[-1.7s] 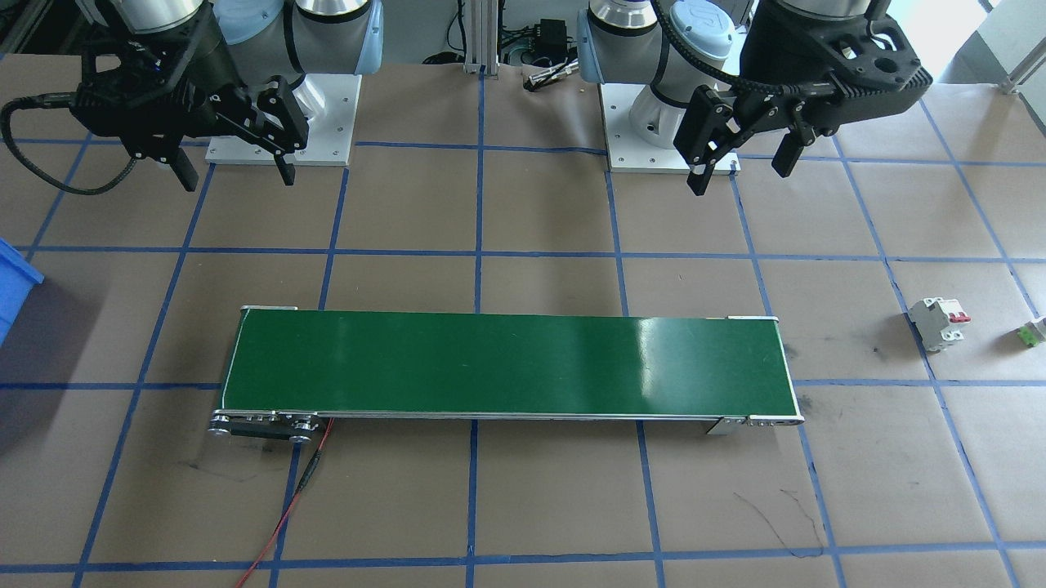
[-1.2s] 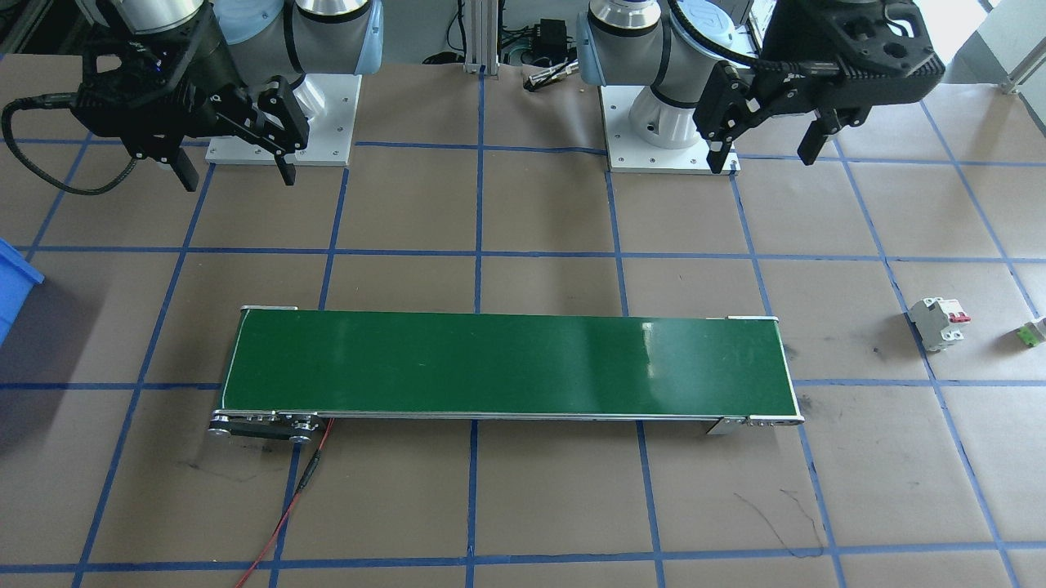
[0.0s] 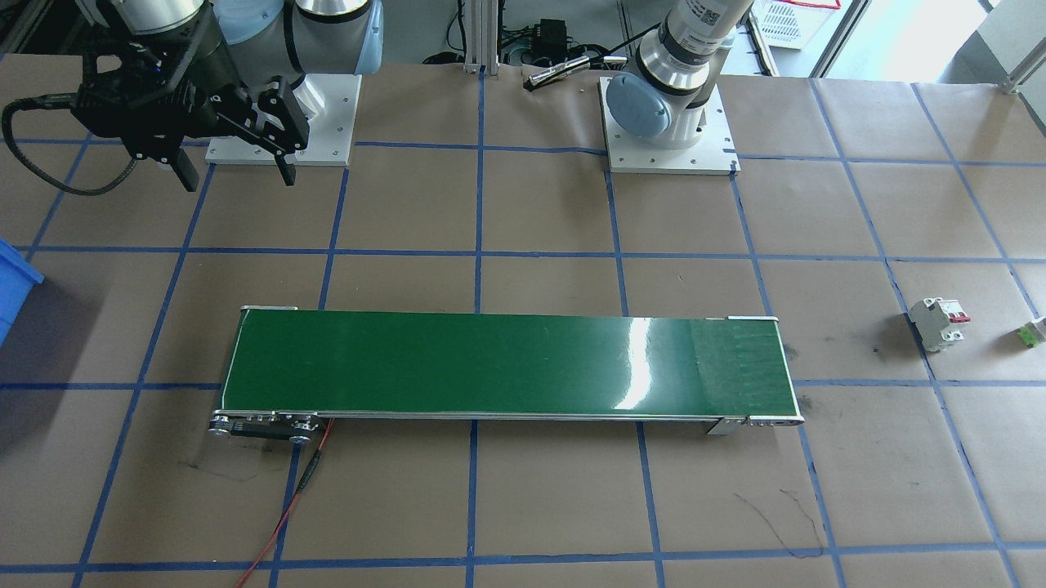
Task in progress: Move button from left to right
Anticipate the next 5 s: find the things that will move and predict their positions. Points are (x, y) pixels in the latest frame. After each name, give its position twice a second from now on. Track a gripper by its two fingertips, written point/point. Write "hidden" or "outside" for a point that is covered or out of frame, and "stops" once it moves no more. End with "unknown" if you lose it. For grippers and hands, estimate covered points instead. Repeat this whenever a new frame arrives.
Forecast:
green push button: (1031, 333) (1031, 333) (1031, 333) (1031, 333) (1031, 333) (1031, 333) (1031, 333) (1031, 328) (1030, 311) (1030, 295) (968, 301)

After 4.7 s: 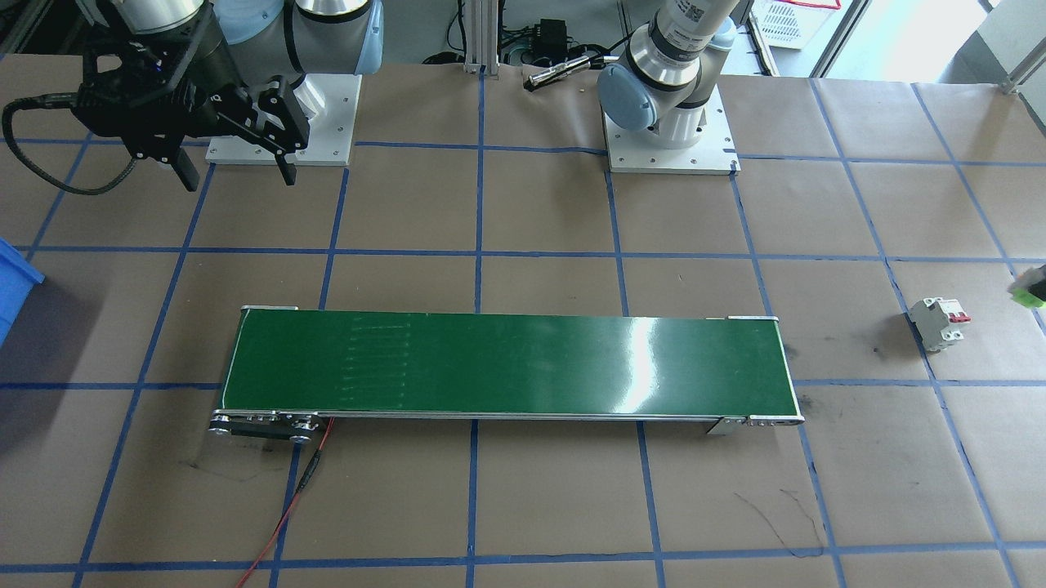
green push button: (1030, 289) (933, 308) (835, 326) (761, 341) (744, 345) (724, 349) (680, 348) (638, 347) (595, 347) (552, 346) (509, 346)
left gripper: (191, 189)/(289, 185) (191, 189)/(289, 185) (191, 189)/(289, 185) (191, 190)/(290, 185) (191, 190)/(290, 186) (192, 192)/(291, 187) (197, 200)/(294, 195) (225, 245)/(311, 235) (258, 298)/(331, 281) (290, 352)/(351, 328) (299, 353)/(359, 332)
right gripper: outside outside outside (767, 353)/(765, 326) (763, 363)/(760, 326) (761, 373)/(756, 325) (770, 379)/(769, 324) (752, 341)/(777, 292) (730, 294)/(784, 254) (707, 247)/(790, 217) (682, 230)/(772, 212)

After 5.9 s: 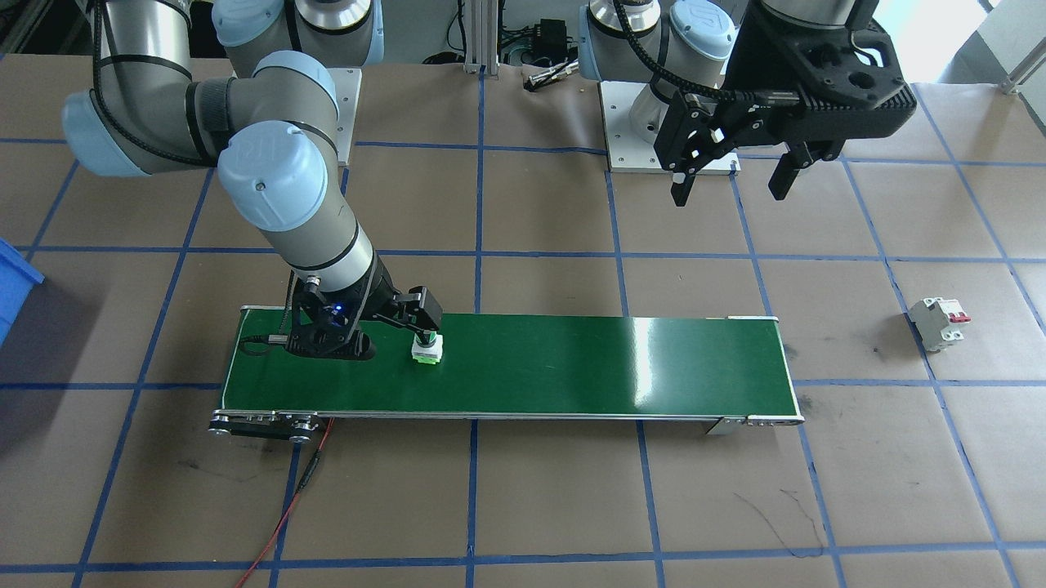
green push button: (427, 346) (369, 348) (311, 349) hidden hidden hidden hidden hidden hidden hidden hidden
left gripper: (369, 353)/(430, 340) (330, 358)/(378, 342) (290, 363)/(326, 344) outside outside outside outside outside outside outside outside
right gripper: (680, 204)/(776, 198) (679, 199)/(776, 194) (677, 194)/(776, 191) (675, 186)/(774, 184) (673, 176)/(771, 175) (672, 169)/(769, 167) (673, 166)/(771, 164) stops

